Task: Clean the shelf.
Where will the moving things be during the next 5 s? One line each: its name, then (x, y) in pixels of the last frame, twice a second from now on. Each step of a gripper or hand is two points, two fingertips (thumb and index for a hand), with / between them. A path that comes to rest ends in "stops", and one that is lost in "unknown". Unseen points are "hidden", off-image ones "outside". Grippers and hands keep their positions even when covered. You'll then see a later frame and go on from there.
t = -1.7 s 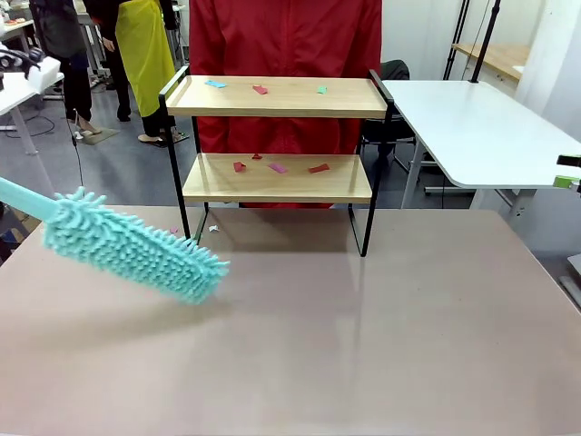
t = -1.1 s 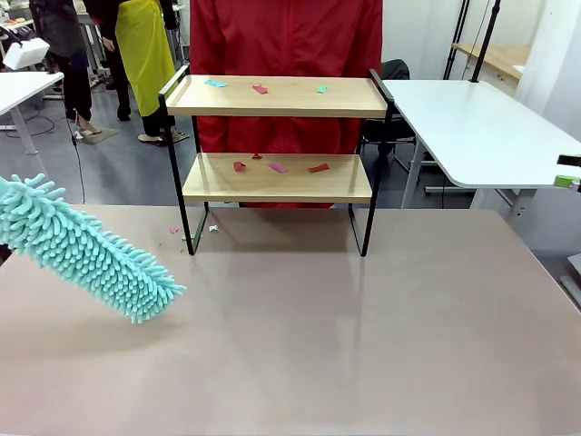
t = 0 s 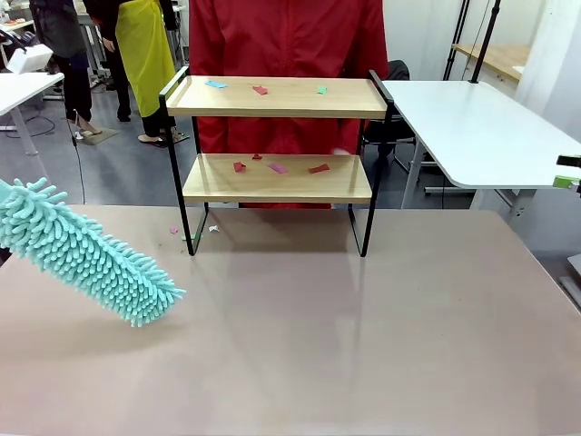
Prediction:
turquoise microfiber duster: (47, 238) (47, 238) (47, 238) (46, 236) (44, 234) (74, 239) (154, 247) (236, 227) (250, 219) (286, 192) (300, 183)
human hand: (332, 158)/(336, 167) (294, 132)/(297, 137) (287, 145)/(289, 152) (287, 150)/(288, 157) (287, 150)/(288, 157) (287, 149)/(288, 156) (296, 149)/(298, 157) (330, 157)/(335, 167) outside outside outside
robot's left gripper: outside outside outside outside outside outside (13, 201)/(20, 198) (107, 210)/(109, 208) (136, 213)/(137, 211) (208, 206)/(204, 204) (240, 196)/(234, 195)

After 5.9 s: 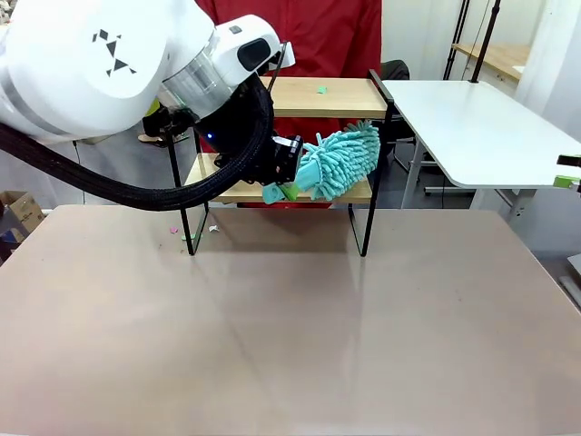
turquoise microfiber duster: (325, 166) (331, 166) (338, 166) (342, 170) (343, 177) (323, 179) (276, 175) (226, 170) (197, 163) (198, 163) (206, 162)
pink paper scrap: hidden hidden hidden (278, 168) hidden hidden hidden hidden (202, 240) stops
robot's left gripper: (295, 194)/(288, 194) (321, 198)/(313, 198) (339, 195)/(331, 196) (350, 201)/(342, 202) (353, 215)/(345, 216) (337, 209)/(330, 210) (278, 203)/(271, 204) (232, 200)/(225, 200) (185, 191)/(177, 191) (191, 191)/(184, 192) (203, 192)/(196, 193)

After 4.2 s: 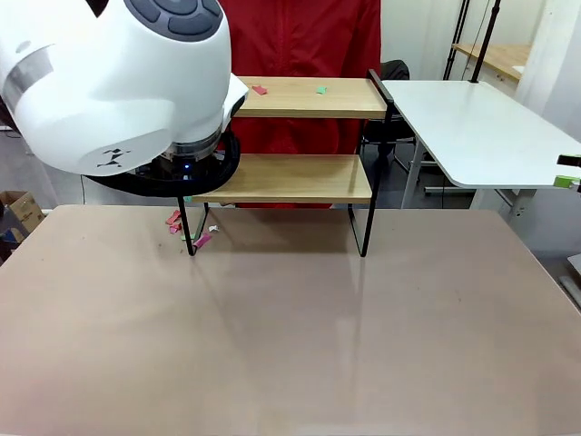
turquoise microfiber duster: (192, 162) (202, 163) (209, 162) (224, 160) (234, 159) (235, 165) (236, 170) (202, 185) (117, 200) (65, 225) (50, 245)
robot's left gripper: (190, 186)/(182, 187) (204, 190)/(197, 190) (203, 197)/(195, 198) (194, 194)/(187, 194) (191, 192)/(186, 192) (170, 204)/(167, 202) (168, 208)/(165, 205) (111, 200)/(110, 196) outside outside outside

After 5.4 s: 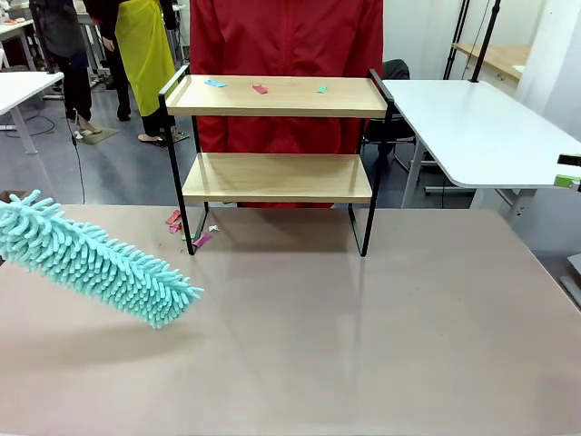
turquoise microfiber duster: (51, 244) (51, 244) (51, 244) (51, 244) (51, 244) (51, 244) (67, 240) (123, 197) (204, 103) (275, 34) (330, 3)
human hand: outside (317, 147)/(321, 155) (242, 44)/(243, 51) (235, 72)/(234, 78) (235, 72)/(234, 78) (235, 72)/(234, 78) (235, 72)/(234, 78) (234, 72)/(233, 78) outside outside outside
robot's left gripper: outside outside outside outside outside outside outside outside/(1, 170) (62, 100)/(67, 95) (164, 7)/(161, 6) outside

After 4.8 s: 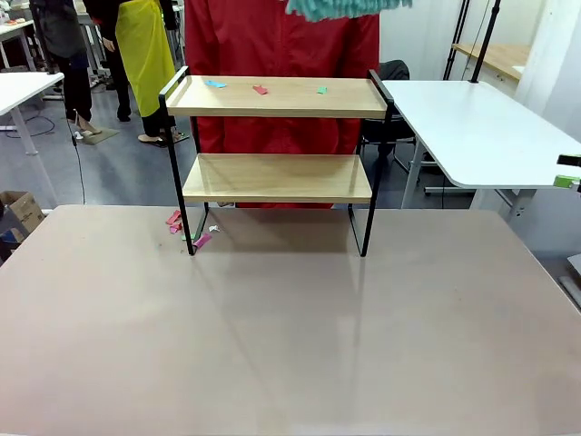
turquoise microfiber duster: (313, 2) (356, 4) (365, 6) (355, 23) (355, 42) (356, 60) (358, 78) (351, 84) (326, 84) (289, 83) (243, 86)
blue paper scrap: (215, 84) (215, 84) (215, 84) (215, 84) (215, 84) (215, 84) (215, 84) (215, 84) (215, 84) (215, 84) (202, 85)
red paper scrap: (260, 89) (260, 89) (260, 89) (260, 89) (260, 89) (260, 89) (260, 89) (260, 89) (260, 89) (252, 90) (214, 91)
green paper scrap: (321, 90) (321, 90) (321, 90) (321, 90) (321, 90) (321, 90) (321, 90) (320, 90) (300, 88) hidden hidden
robot's left gripper: outside outside outside (362, 35)/(351, 36) (363, 55)/(353, 56) (387, 90)/(377, 90) (380, 107)/(371, 108) (370, 109)/(361, 109) (339, 113)/(330, 113) (298, 112)/(290, 111) (247, 117)/(238, 116)

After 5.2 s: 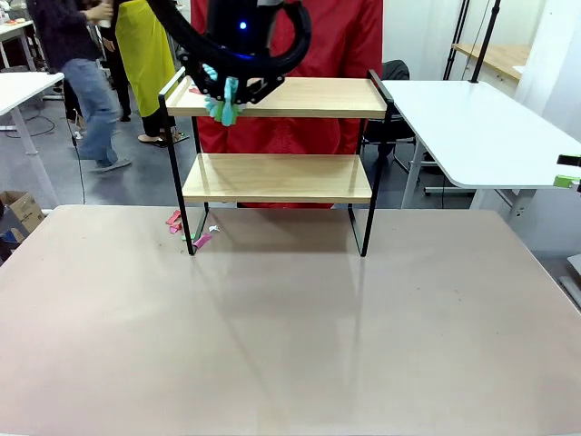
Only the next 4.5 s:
turquoise microfiber duster: (224, 88) (174, 82) (144, 58) (152, 49) (183, 32) (217, 28) (259, 69) (256, 143) (184, 191) (97, 214)
blue paper scrap: (195, 85) hidden (101, 174) hidden hidden hidden hidden hidden hidden hidden
red paper scrap: (196, 91) hidden hidden (110, 252) (109, 255) (109, 256) (109, 256) (109, 256) hidden hidden
green paper scrap: hidden (160, 162) (119, 251) (119, 251) (119, 251) (119, 251) (119, 251) (119, 251) hidden hidden
robot's left gripper: (231, 119)/(222, 118) (178, 116)/(169, 112) (153, 88)/(142, 84) (158, 88)/(148, 84) (167, 52)/(156, 48) (173, 54)/(164, 51) (187, 89)/(183, 86) (156, 145)/(156, 141) (47, 171)/(50, 166) outside

